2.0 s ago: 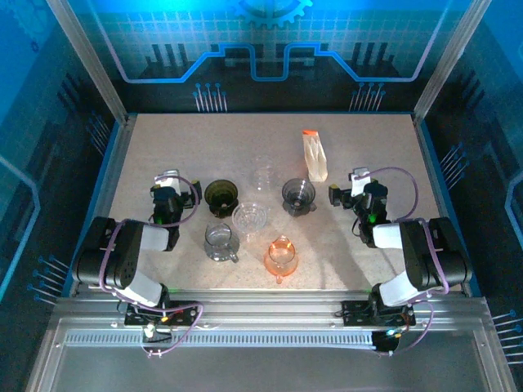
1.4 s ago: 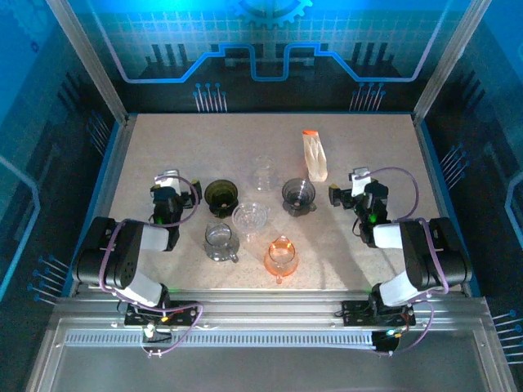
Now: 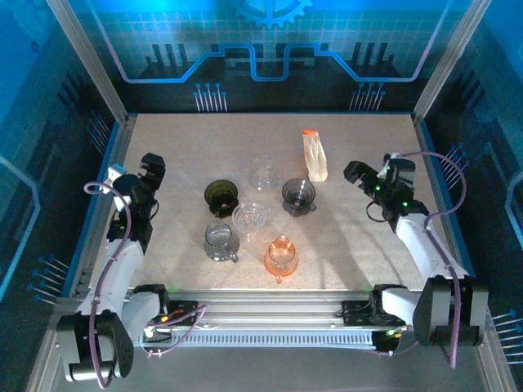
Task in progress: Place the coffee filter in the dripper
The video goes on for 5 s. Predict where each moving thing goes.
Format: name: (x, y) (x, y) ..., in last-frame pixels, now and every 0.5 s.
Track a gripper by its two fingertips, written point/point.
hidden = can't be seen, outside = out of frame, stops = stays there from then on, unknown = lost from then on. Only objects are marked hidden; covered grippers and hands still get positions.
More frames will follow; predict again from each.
clear plastic dripper: (250, 220) (250, 220) (250, 220) (250, 220) (246, 218) (256, 224) (269, 230) (280, 237) (281, 239) stops
robot's left gripper: (145, 181)/(154, 158) (194, 192)/(208, 175) (198, 213)/(213, 198) (199, 218)/(214, 203) (199, 218)/(214, 203) (199, 218)/(215, 204) (200, 209)/(215, 195) stops
robot's right gripper: (350, 168)/(370, 182) (292, 197)/(311, 193) (255, 210)/(266, 204) (255, 209)/(264, 203) (257, 206)/(258, 206) (261, 198)/(261, 198) (282, 191)/(282, 191) (295, 227)/(296, 227) (296, 228)/(296, 228) (295, 231)/(300, 230) (298, 218)/(316, 215)

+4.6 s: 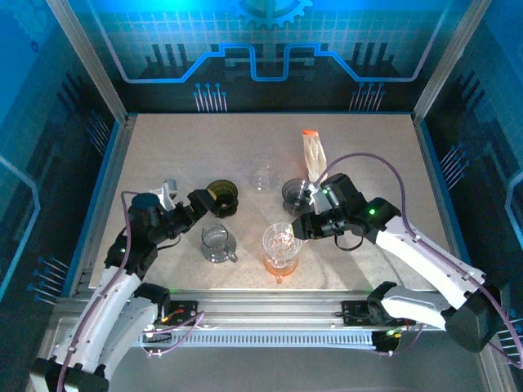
robot's left gripper: (201, 210)/(215, 196) (203, 208)/(216, 195) (221, 205)/(235, 195) stops
robot's right gripper: (293, 231)/(303, 229) (303, 208)/(322, 205) (320, 164)/(330, 164) (310, 150)/(316, 150) (315, 148)/(319, 147) (315, 147)/(320, 147) (313, 148)/(319, 148) (317, 148)/(320, 148) (318, 146)/(319, 146) (322, 142)/(323, 142) (332, 139)/(332, 139)

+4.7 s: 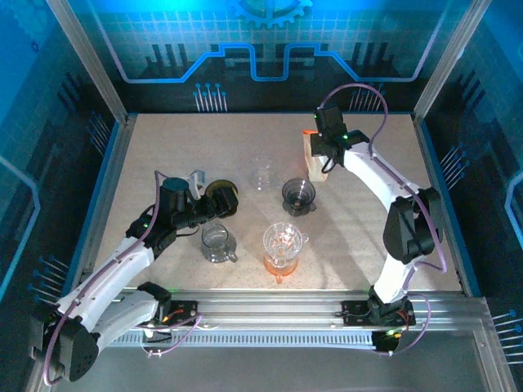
white paper coffee filter: (319, 152) (328, 151) (316, 186) (300, 219) (296, 228) (295, 231) (293, 233) (289, 234) (284, 238) stops
robot's left gripper: (221, 205)/(237, 196) (220, 205)/(237, 195) (221, 205)/(238, 195) (223, 205)/(239, 195) (223, 206)/(240, 196) (224, 206)/(240, 197) (224, 206)/(240, 197) (225, 207)/(241, 198) (228, 206)/(241, 199) (237, 209)/(250, 203) (240, 214)/(255, 211)
robot's right gripper: (324, 142)/(325, 142) (334, 141)/(335, 141) (326, 179)/(327, 179) (308, 213)/(309, 212) (295, 224)/(296, 224) (282, 228)/(282, 227) (278, 230)/(279, 229) (271, 232)/(274, 229) (268, 231)/(282, 220) (285, 228)/(298, 217) (291, 225)/(292, 225)

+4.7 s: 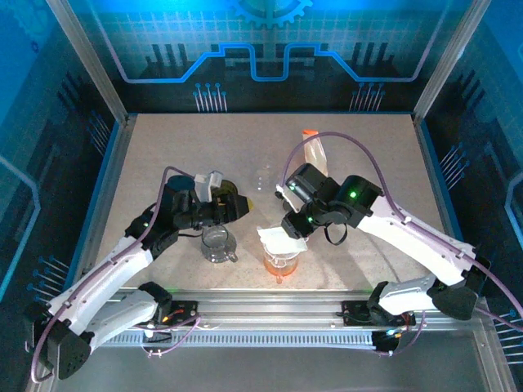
robot's left gripper: (238, 210)/(252, 206) (241, 218)/(256, 215) (245, 226)/(260, 226) (250, 232)/(266, 233) (251, 233)/(266, 234) (252, 235)/(266, 236) (255, 237)/(267, 238) (253, 237)/(268, 238) (257, 240)/(266, 241) stops
robot's right gripper: (288, 227)/(296, 221) (292, 225)/(292, 225) (292, 225)/(292, 225) (295, 227)/(296, 227) (288, 230)/(303, 219) (293, 226)/(296, 224) (294, 226)/(294, 225) (293, 226)/(294, 225) (293, 226)/(294, 225) (285, 231)/(303, 218) (283, 240)/(301, 228)

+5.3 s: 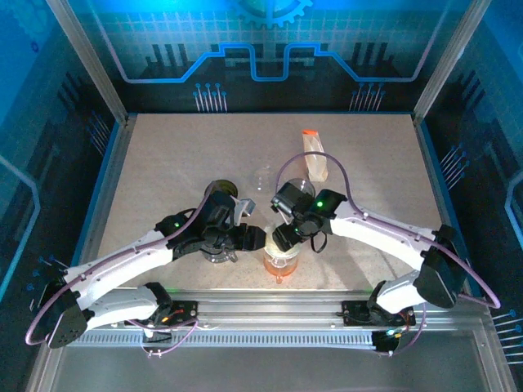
robot's left gripper: (256, 241)/(267, 242) (255, 239)/(269, 239) (258, 240)/(268, 240) (257, 240)/(269, 240) (256, 240)/(268, 240) (255, 241)/(268, 240) (252, 237)/(268, 237) (231, 222)/(252, 223) (207, 231)/(230, 228) (197, 238)/(215, 232) (195, 246)/(210, 238)
robot's right gripper: (283, 241)/(300, 230) (281, 243)/(298, 232) (283, 239)/(301, 228) (290, 231)/(310, 220) (290, 242)/(309, 230) (294, 233)/(314, 221) (306, 226)/(328, 216) (316, 238)/(338, 229) (317, 260)/(336, 253) (307, 273)/(322, 267) (299, 272)/(312, 266)

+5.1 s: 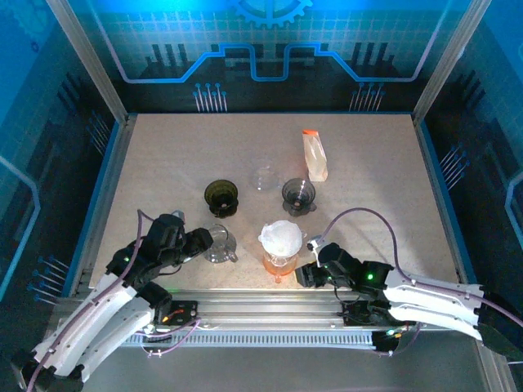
clear plastic dripper: (281, 243) (281, 243) (274, 235) (264, 226) (255, 216) (250, 212) (245, 209) (243, 206) (241, 203) (229, 191) (221, 179)
orange glass server: (280, 257) (280, 257) (274, 250) (265, 242) (257, 233) (252, 229) (247, 225) (245, 223) (243, 220) (233, 209) (225, 197)
white paper coffee filter: (281, 238) (281, 238) (273, 231) (264, 221) (254, 212) (249, 207) (244, 204) (241, 201) (239, 198) (228, 186) (220, 174)
dark green dripper: (221, 198) (221, 198) (221, 198) (221, 198) (221, 198) (221, 198) (220, 198) (214, 199) (208, 200) (197, 210) (189, 218)
robot's left gripper: (196, 246)/(210, 238) (198, 245)/(211, 237) (198, 246)/(212, 237) (197, 245)/(209, 236) (188, 235)/(200, 225) (198, 202)/(207, 193) (200, 199)/(207, 192) (204, 201)/(207, 198) (197, 201)/(198, 200) (183, 215)/(184, 214) (175, 223)/(176, 222)
robot's right gripper: (297, 271)/(309, 265) (294, 276)/(305, 270) (286, 274)/(296, 268) (274, 262)/(283, 257) (264, 247)/(273, 243) (258, 241)/(267, 238) (255, 239)/(263, 236) (255, 238)/(263, 235) (252, 234)/(260, 231) (241, 221)/(249, 219) (232, 208)/(240, 206)

